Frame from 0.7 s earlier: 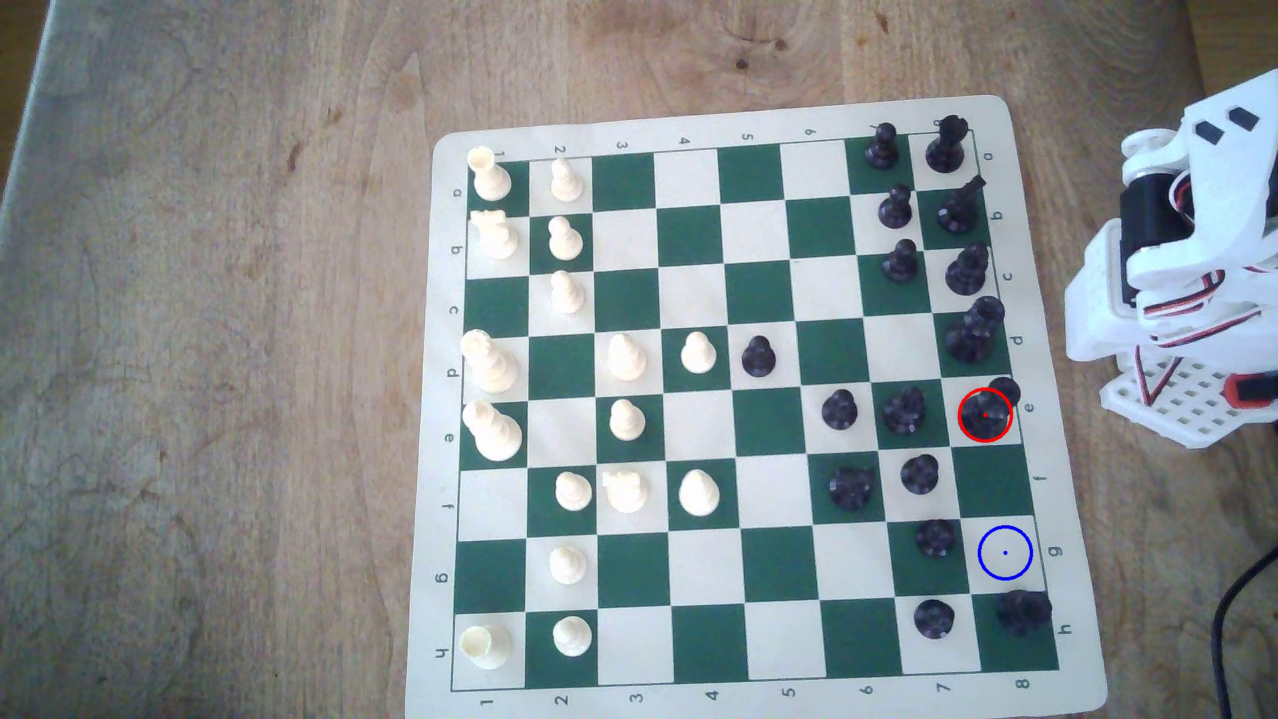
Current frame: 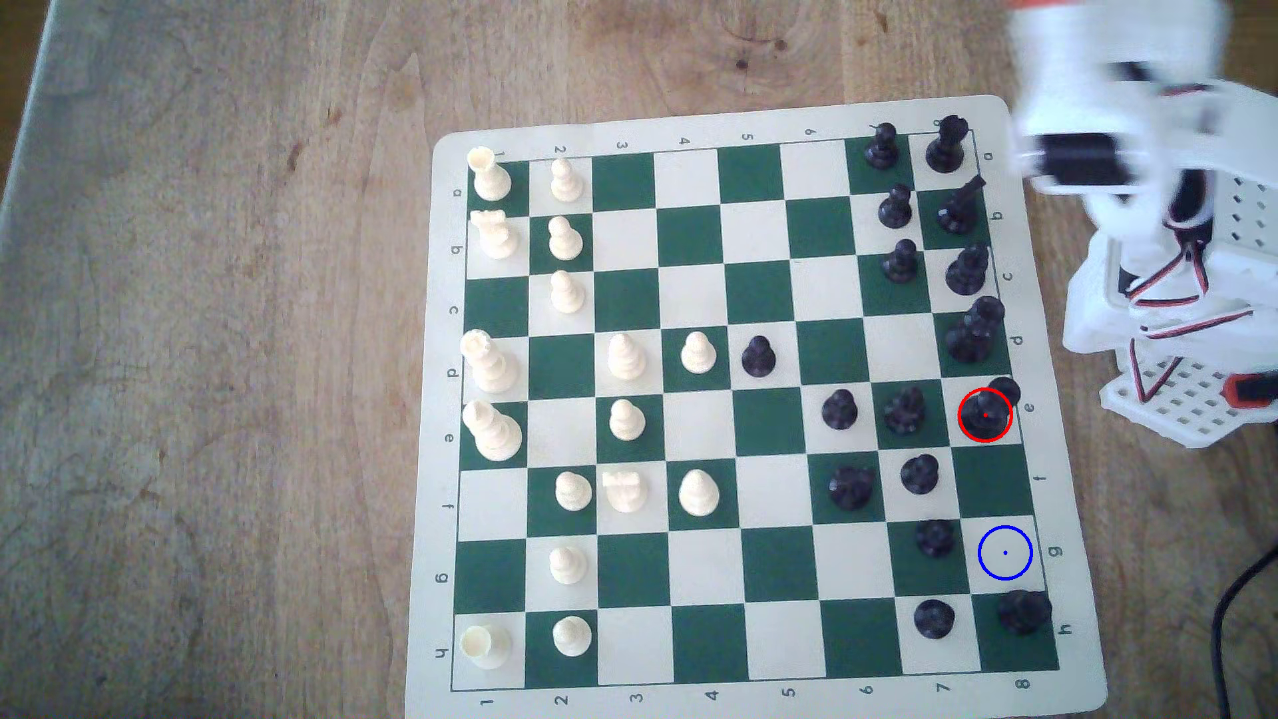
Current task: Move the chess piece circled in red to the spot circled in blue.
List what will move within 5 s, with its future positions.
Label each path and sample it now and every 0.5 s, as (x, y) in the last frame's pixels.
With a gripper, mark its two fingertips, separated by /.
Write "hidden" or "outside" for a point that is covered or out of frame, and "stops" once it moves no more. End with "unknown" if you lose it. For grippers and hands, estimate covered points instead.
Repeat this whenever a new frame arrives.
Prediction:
black chess king: (988, 409) (988, 409) (988, 409) (988, 409) hidden hidden hidden hidden hidden (1009, 521) (1010, 540)
gripper: outside (836, 137)/(836, 137) (997, 362)/(1013, 378) (1003, 387)/(1025, 409) (994, 377)/(1014, 398) (985, 390)/(1005, 410) (990, 390)/(1005, 404) (1005, 380)/(1016, 391) (993, 468)/(1006, 478) (1005, 534)/(1020, 541) (1000, 547)/(1014, 554)

